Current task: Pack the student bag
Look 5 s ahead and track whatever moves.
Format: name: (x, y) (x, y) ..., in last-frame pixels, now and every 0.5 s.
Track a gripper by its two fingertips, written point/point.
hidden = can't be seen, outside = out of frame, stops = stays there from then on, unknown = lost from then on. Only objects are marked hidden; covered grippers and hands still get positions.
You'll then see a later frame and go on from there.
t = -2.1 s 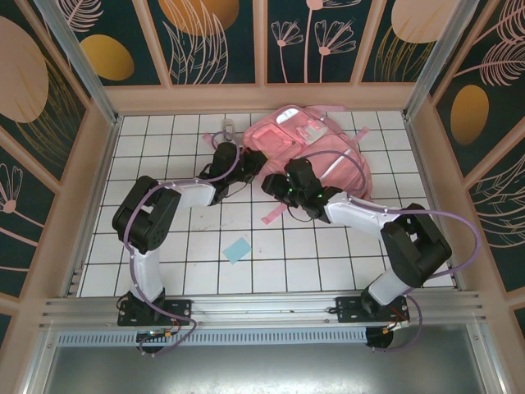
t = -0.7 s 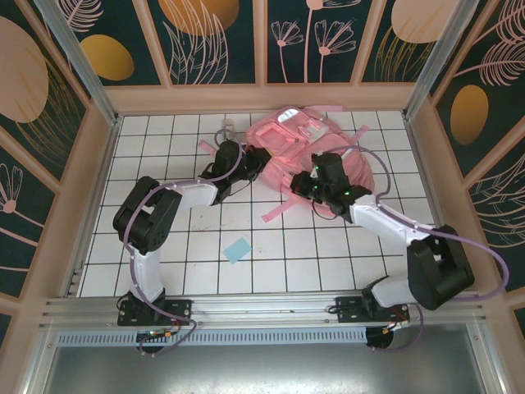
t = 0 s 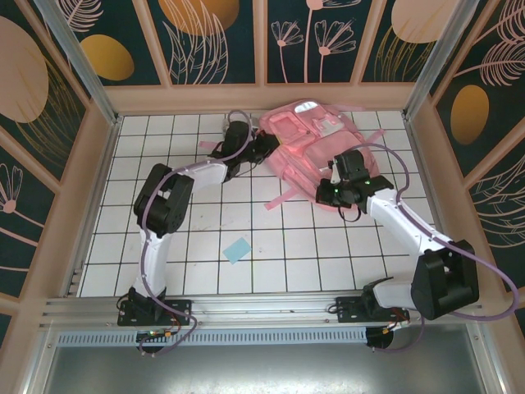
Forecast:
robot's left gripper: (278, 142)/(278, 142) (266, 152)/(277, 141) (283, 165)/(289, 157) (284, 161)/(285, 161) (277, 155)/(278, 155) (276, 157)/(277, 156) (276, 156)/(277, 156) (275, 156)/(276, 155) (272, 152)/(272, 152) (273, 144)/(283, 137) (251, 169)/(263, 154)
robot's right gripper: (319, 196)/(319, 196) (291, 187)/(291, 187) (287, 183)/(287, 183) (317, 200)/(317, 201) (349, 189)/(349, 189) (305, 194)/(316, 195) (299, 195)/(312, 195) (298, 198)/(301, 198) (298, 193)/(298, 193) (293, 187)/(293, 187) (277, 181)/(278, 181)

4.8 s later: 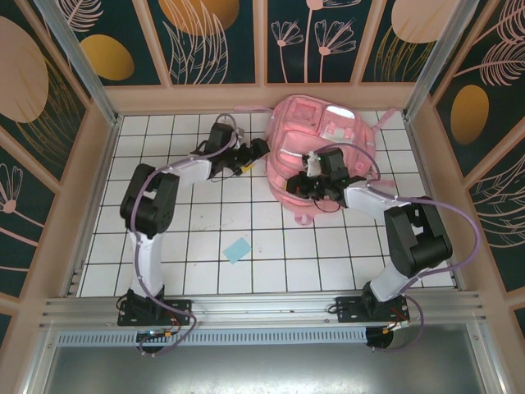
pink backpack: (320, 153) (315, 157) (316, 157) (317, 154) (309, 151) stops
robot's left gripper: (253, 164)/(269, 151) (266, 167)/(274, 154) (277, 162)/(277, 161) (275, 153)/(276, 151) (248, 141)/(265, 128) (257, 168)/(268, 155) (270, 168)/(270, 167) (270, 163)/(270, 162) (245, 152)/(258, 142) (254, 166)/(265, 157) (261, 170)/(272, 162)
robot's right gripper: (285, 188)/(285, 188) (272, 183)/(272, 183) (290, 196)/(290, 197) (325, 201)/(325, 201) (282, 182)/(282, 183) (273, 174)/(273, 174) (304, 195)/(304, 195) (333, 179)/(336, 179) (304, 169)/(321, 172) (287, 170)/(303, 173) (264, 178)/(279, 183)

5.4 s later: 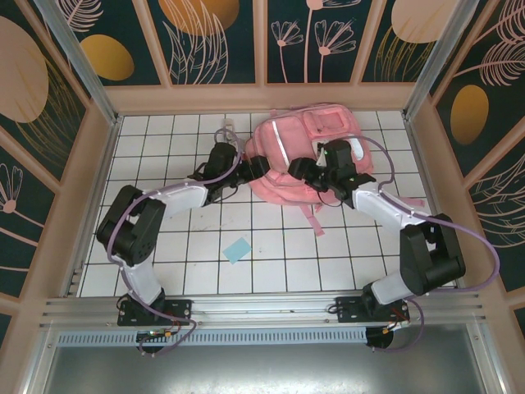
robot's left gripper: (253, 170)/(267, 164) (256, 164)/(273, 167) (268, 172)/(285, 179) (270, 177)/(277, 181) (273, 179)/(273, 179) (267, 175)/(268, 175) (306, 188)/(306, 189) (310, 194)/(310, 194) (308, 197)/(309, 197) (302, 196)/(313, 199) (299, 193)/(311, 199)
robot's right gripper: (290, 169)/(302, 176) (300, 168)/(304, 174) (301, 167)/(301, 167) (300, 166)/(300, 166) (302, 165)/(302, 165) (310, 165)/(310, 166) (329, 148)/(340, 158) (333, 172)/(341, 183) (328, 177)/(335, 187) (328, 179)/(328, 180) (325, 177)/(326, 178)

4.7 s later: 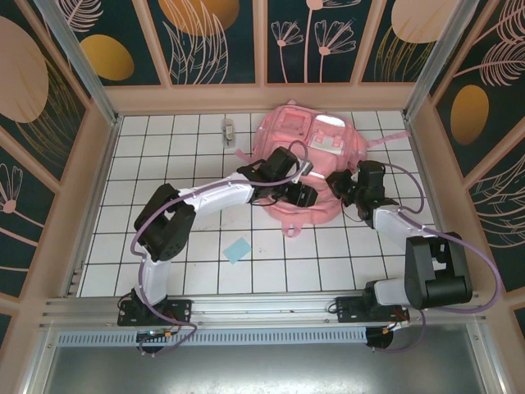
robot's left gripper: (302, 194)/(314, 198) (299, 193)/(306, 197) (284, 192)/(285, 192) (257, 189)/(258, 189) (279, 175)/(288, 180) (286, 178)/(296, 184) (286, 182)/(296, 189) (285, 189)/(294, 195) (293, 183)/(294, 183) (265, 178)/(266, 179) (295, 197)/(295, 197)
robot's right gripper: (327, 178)/(328, 179) (325, 177)/(326, 178) (330, 178)/(331, 179) (340, 171)/(340, 171) (339, 170)/(339, 171) (339, 169)/(340, 169) (339, 169)/(339, 169) (339, 168)/(339, 169) (340, 166)/(341, 166) (339, 168)/(340, 168) (350, 145)/(360, 156)

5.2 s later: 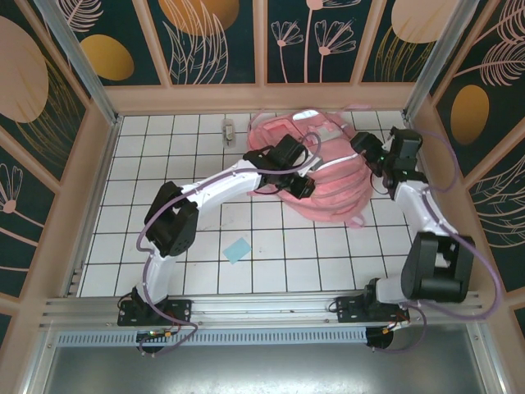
small grey-white stapler: (229, 133) (229, 133) (229, 133) (229, 133) hidden hidden hidden hidden (256, 132) (270, 144) (286, 159)
robot's left gripper: (310, 191)/(311, 191) (313, 196)/(313, 196) (284, 177)/(285, 177) (241, 151)/(268, 153) (211, 114)/(237, 110) (217, 135)/(239, 133) (220, 138)/(231, 137) (224, 136)/(236, 135) (250, 143)/(262, 145) (265, 153)/(276, 159) (277, 163)/(288, 169)
robot's right gripper: (355, 140)/(369, 155) (340, 167)/(344, 175) (342, 170)/(342, 170) (347, 154)/(361, 172) (348, 155)/(363, 173) (346, 157)/(361, 176) (345, 157)/(359, 176) (318, 140)/(334, 156) (289, 138)/(304, 149) (300, 142)/(316, 151) (291, 141)/(300, 148)

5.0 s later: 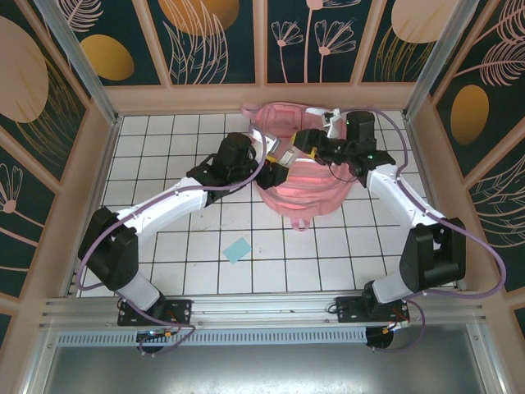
pink backpack: (305, 158) (305, 158) (304, 158) (304, 158) (305, 159) (306, 160) (306, 160) (308, 161) (315, 165) (327, 173) (322, 167)
small grey-white stapler: (286, 159) (290, 160) (318, 166) (351, 175) (350, 177) (350, 179) (339, 179) (315, 171) (310, 167) (321, 170) (313, 164)
robot's left gripper: (277, 163)/(288, 169) (281, 164)/(291, 171) (268, 148)/(292, 165) (273, 160)/(291, 179) (277, 164)/(293, 183) (294, 158)/(298, 163) (301, 158)/(301, 158) (308, 158)/(308, 158) (306, 148)/(307, 148) (312, 147)/(313, 148) (306, 144)/(307, 144)
robot's right gripper: (291, 141)/(300, 148) (292, 145)/(294, 147) (328, 146)/(330, 148) (368, 159)/(369, 162) (367, 160)/(369, 163) (368, 160)/(369, 163) (353, 171)/(354, 174) (331, 160)/(331, 164) (318, 144)/(322, 160) (333, 153)/(347, 171) (321, 154)/(334, 167)

